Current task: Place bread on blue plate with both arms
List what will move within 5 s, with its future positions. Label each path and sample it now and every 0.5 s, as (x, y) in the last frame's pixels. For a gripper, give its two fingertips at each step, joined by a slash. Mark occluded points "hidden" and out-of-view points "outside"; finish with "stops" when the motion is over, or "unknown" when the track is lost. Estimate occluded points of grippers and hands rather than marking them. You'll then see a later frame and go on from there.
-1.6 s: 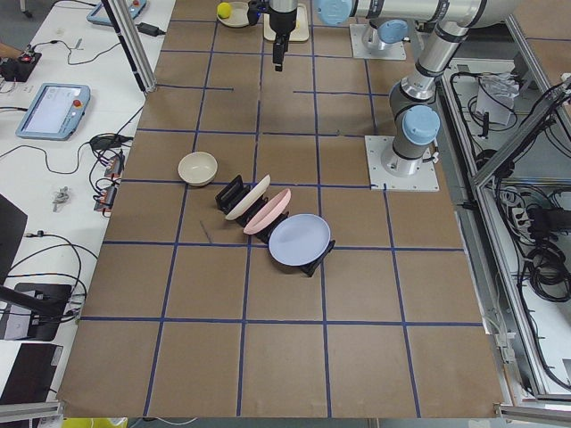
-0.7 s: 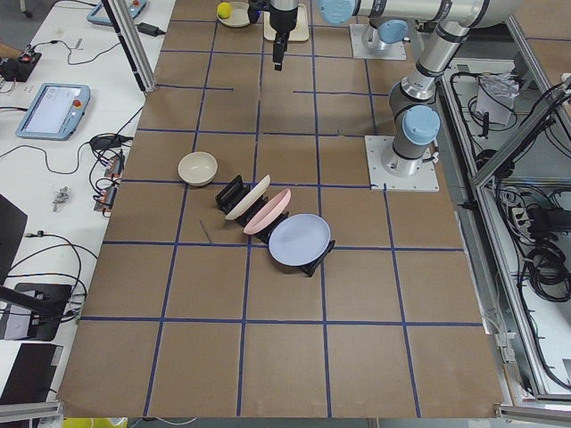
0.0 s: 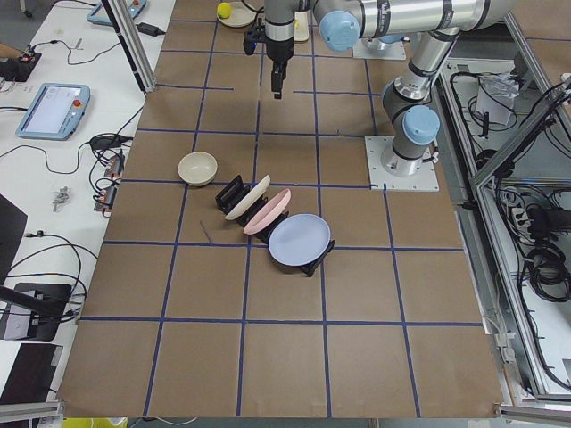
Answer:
blue plate: (300, 239) (300, 239) (300, 239) (300, 239) (300, 239) (300, 239) (300, 239) (300, 238) (301, 237) (306, 219) (312, 196)
yellow bread: hidden hidden (284, 22) (284, 22) (284, 22) (284, 22) (284, 22) (284, 22) (284, 22) (282, 17) (280, 10)
robot's left gripper: (279, 101)/(282, 82) (291, 154)/(285, 128) (316, 208)/(309, 179) (317, 250)/(311, 220) (302, 281)/(296, 251) (292, 280)/(287, 252) (290, 271)/(285, 244) (290, 264)/(287, 250) (289, 260)/(289, 256) (296, 245)/(295, 242) (310, 221)/(309, 217)
robot's right gripper: outside outside (278, 3)/outside (279, 11)/(282, 2) (272, 14)/(275, 4) (276, 26)/(279, 16) (278, 25)/(281, 14) (278, 21)/(281, 10) (281, 27)/(284, 15) (280, 29)/(283, 18) (280, 25)/(280, 22)

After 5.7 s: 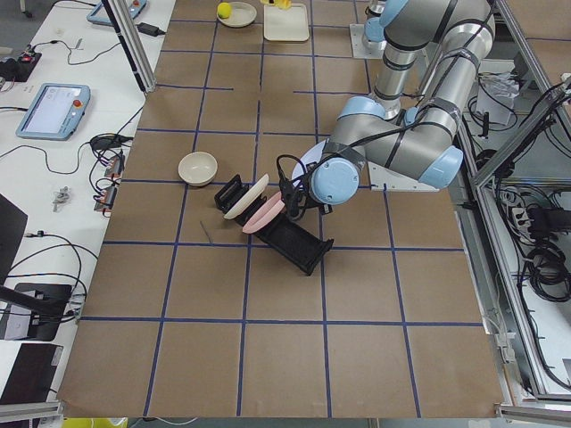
blue plate: (320, 165) (290, 131) (267, 105) (259, 96) (252, 87) stops
yellow bread: (277, 1) hidden hidden hidden (279, 4) (276, 14) (268, 30) (258, 47) (251, 61) (251, 69) (251, 76)
robot's left gripper: (316, 191)/(315, 188) (284, 155)/(283, 152) (261, 125)/(260, 123) (246, 107)/(245, 105) (249, 95)/(247, 92) (264, 102)/(254, 87) (259, 125)/(250, 106) (258, 143)/(250, 123) (255, 138)/(246, 118) (253, 121)/(243, 102) (262, 102)/(251, 85)
robot's right gripper: (271, 4)/(271, 3) outside outside outside (276, 4)/(275, 2) (272, 18)/(272, 17) (267, 36)/(267, 35) (257, 51)/(256, 50) (245, 67)/(244, 65) (244, 76)/(244, 74) (248, 81)/(247, 78)

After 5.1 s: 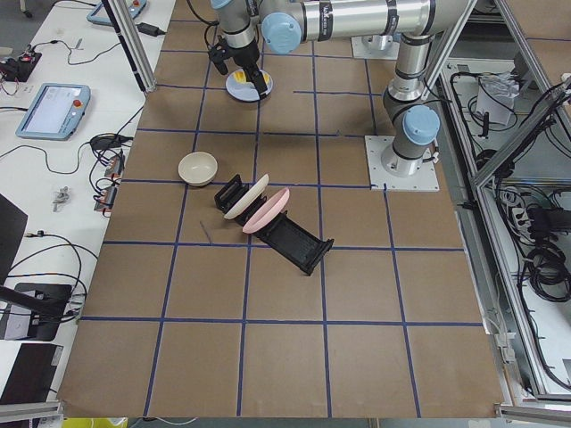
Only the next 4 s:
robot's left gripper: (263, 98)/(252, 82) (266, 89)/(254, 73) (274, 88)/(263, 73) (274, 96)/(263, 81) (274, 97)/(263, 81) (275, 98)/(266, 82) (277, 104)/(269, 87) stops
robot's right gripper: (248, 82)/(247, 76) (249, 83)/(245, 70) (240, 57)/(238, 43) (248, 13)/outside outside outside stops

